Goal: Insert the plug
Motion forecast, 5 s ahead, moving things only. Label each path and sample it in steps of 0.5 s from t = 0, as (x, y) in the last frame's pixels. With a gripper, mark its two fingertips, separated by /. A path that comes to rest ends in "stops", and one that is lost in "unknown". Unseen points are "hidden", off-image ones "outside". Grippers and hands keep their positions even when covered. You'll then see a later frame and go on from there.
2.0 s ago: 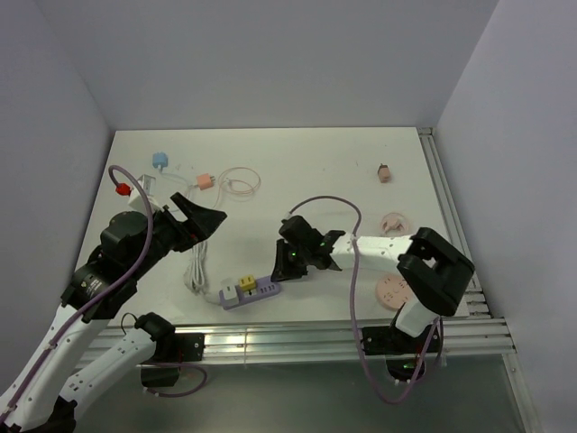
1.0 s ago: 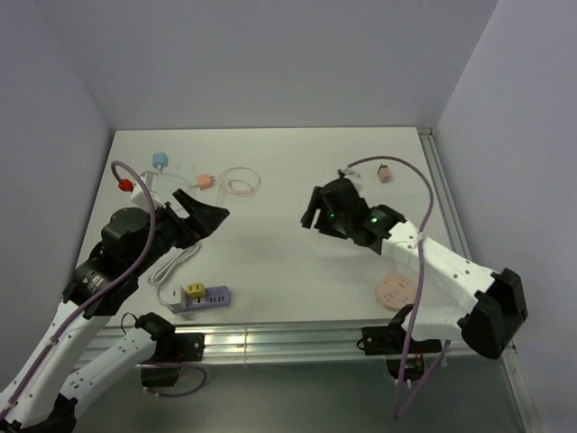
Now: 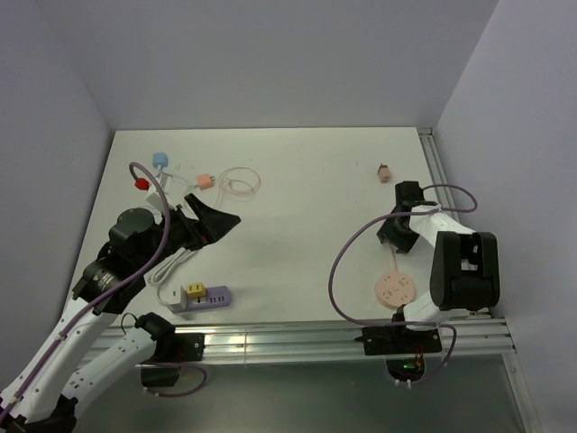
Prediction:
round pink power socket: (395, 290) (326, 276) (303, 273) stops
small pinkish-brown plug adapter: (384, 173) (384, 173) (384, 173) (384, 173) (384, 173) (384, 173) (368, 183) (334, 210) hidden hidden hidden
robot's left gripper: (220, 224)/(239, 217) (213, 226)/(232, 218) (210, 228)/(229, 217) (216, 226)/(237, 216) (221, 226)/(244, 217) (223, 225)/(246, 217) (224, 228)/(246, 220) (237, 232)/(256, 223) (257, 246)/(272, 231) (268, 259)/(280, 245) (281, 262)/(290, 250)
robot's right gripper: (382, 242)/(396, 251) (338, 233)/(340, 234) (312, 234)/(334, 237) (351, 161)/(377, 172) (381, 161)/(401, 172) (377, 166)/(394, 174) (377, 174)/(384, 177) (313, 194)/(321, 195) (283, 253)/(289, 247) (273, 259)/(278, 252) (271, 263)/(275, 255)

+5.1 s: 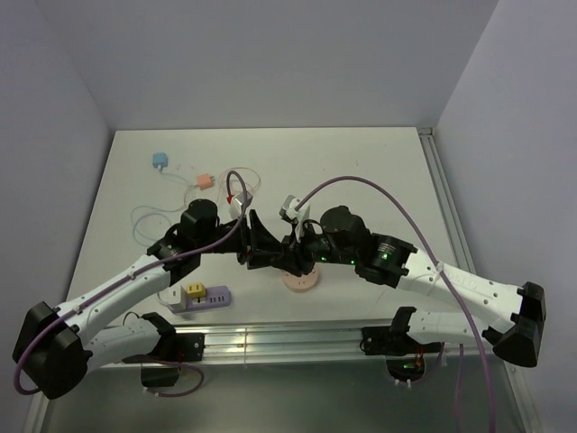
small pinkish-brown plug adapter: hidden hidden (288, 254) (285, 252) (285, 245) (308, 229) (319, 248) (320, 263) (316, 265) (313, 267) (311, 267)
robot's left gripper: (283, 261)/(289, 252) (286, 258)/(289, 251) (286, 257)/(288, 248) (283, 254)/(284, 244) (256, 239)/(267, 221) (203, 223)/(225, 207) (201, 228)/(224, 213) (206, 228)/(229, 215) stops
robot's right gripper: (272, 261)/(276, 253) (270, 259)/(281, 245) (279, 260)/(288, 247) (280, 258)/(285, 250) (282, 254)/(289, 249) (304, 234)/(314, 233) (311, 253)/(320, 251) (314, 269)/(323, 268) (310, 270)/(319, 269) stops

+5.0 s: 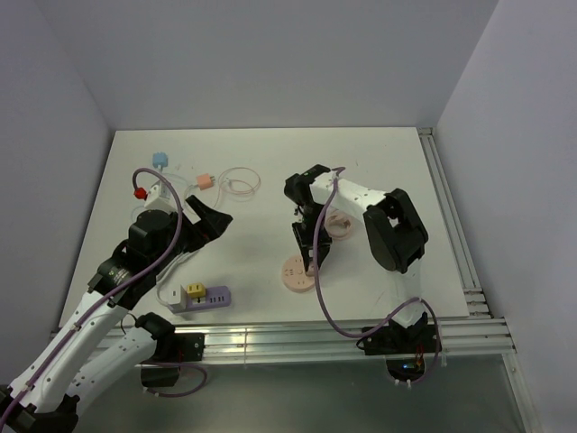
round pink power socket: (300, 273) (300, 273) (311, 289) (328, 305) (310, 277) (297, 251) stops
small pinkish-brown plug adapter: (311, 267) (312, 265) (321, 282) (337, 298) (318, 274) (302, 251) stops
blue charger plug: (160, 161) (160, 161) (160, 161) (160, 161) (160, 161) (160, 161) hidden (160, 161) (159, 161) (157, 161) (164, 144)
robot's left gripper: (206, 229)/(230, 216) (207, 229)/(230, 216) (205, 229)/(229, 216) (203, 232)/(226, 218) (204, 234)/(228, 220) (200, 209)/(227, 193) (166, 178)/(190, 159) (137, 164)/(156, 151) (145, 165)/(166, 158) (152, 162)/(163, 159) (157, 148)/(165, 137)
robot's right gripper: (308, 270)/(317, 269) (306, 270)/(315, 269) (315, 285)/(324, 285) (334, 305)/(344, 304) (325, 298)/(344, 296) (296, 237)/(323, 237) (311, 234)/(338, 233) (306, 249)/(331, 247) (307, 249)/(330, 248) (309, 247)/(332, 246) (296, 215)/(318, 214)

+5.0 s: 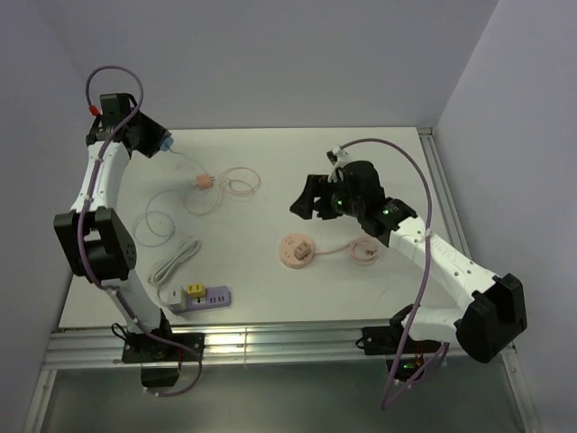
blue charger plug: (165, 143) (221, 190) (221, 179) (222, 182) (222, 185) hidden hidden hidden (244, 193) (272, 251) (275, 258)
robot's left gripper: (163, 146)/(170, 135) (221, 196)/(226, 182) (221, 183)/(224, 168) (223, 187)/(225, 172) (224, 193)/(225, 178) (225, 193)/(226, 178) (225, 194)/(226, 178) (226, 191)/(227, 175) (196, 202)/(205, 174) (207, 202)/(221, 184) (243, 222)/(257, 209)
robot's right gripper: (291, 208)/(311, 207) (242, 216)/(257, 206) (228, 227)/(240, 213) (214, 214)/(232, 202) (217, 194)/(237, 188) (214, 183)/(229, 179) (212, 187)/(228, 183) (217, 188)/(226, 186) (242, 203)/(251, 200) (271, 256)/(279, 251) (275, 264)/(282, 258)

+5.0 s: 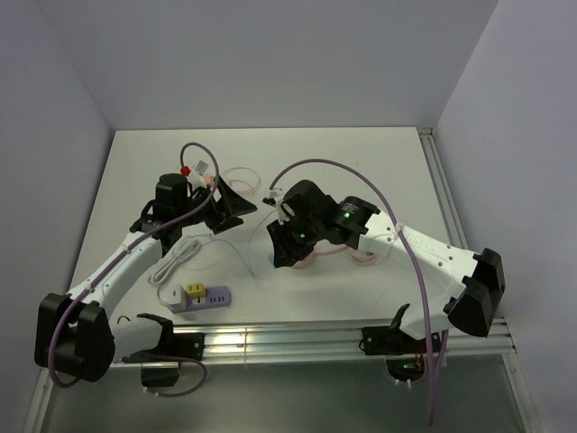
blue charger plug: (275, 258) (275, 256) (283, 249) (290, 251) (290, 252) (292, 250) (292, 249) stops
robot's left gripper: (242, 220)/(255, 208) (259, 233)/(260, 232) (235, 212)/(235, 212) (234, 214)/(234, 214) (233, 217)/(233, 217) (234, 218)/(234, 218) (233, 220)/(233, 220) (235, 223)/(235, 223) (239, 224)/(239, 224) stops
robot's right gripper: (275, 264)/(282, 258) (275, 261)/(282, 255) (279, 254)/(287, 249) (287, 253)/(295, 248) (286, 255)/(294, 250) (287, 253)/(295, 248) (288, 253)/(296, 249) (286, 250)/(294, 246) (280, 249)/(299, 239) (282, 246)/(298, 237) (283, 241)/(291, 237)

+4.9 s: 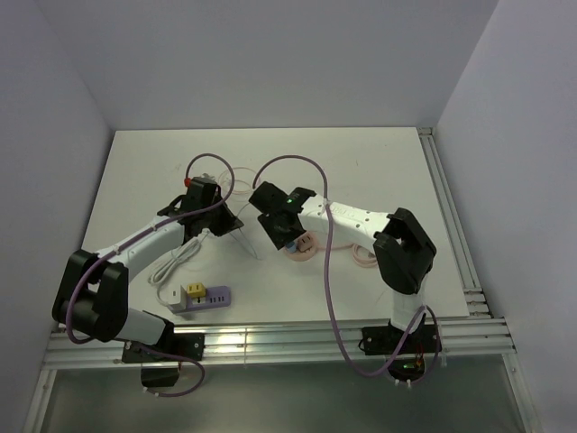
round pink power socket: (300, 244) (300, 243) (298, 239) (281, 253) (284, 262) (301, 277) stops
small pinkish-brown plug adapter: (306, 242) (306, 241) (303, 239) hidden hidden hidden (305, 281) stops
blue charger plug: (291, 245) (291, 244) (289, 240) hidden hidden hidden hidden (289, 274) stops
robot's left gripper: (241, 224)/(241, 224) (242, 224)/(242, 224) (242, 227)/(242, 227) (240, 230)/(240, 230) (240, 235)/(240, 235) (234, 244)/(245, 236) (223, 247)/(245, 230) (206, 170)/(230, 158) (194, 182)/(216, 188) (192, 175)/(212, 185) (199, 176)/(207, 181)
robot's right gripper: (282, 244)/(293, 237) (283, 240)/(290, 236) (284, 237)/(292, 234) (268, 250)/(276, 248) (269, 252)/(277, 252) (282, 273)/(305, 267) (280, 272)/(302, 262) (289, 262)/(311, 252) (296, 269)/(315, 258) stops

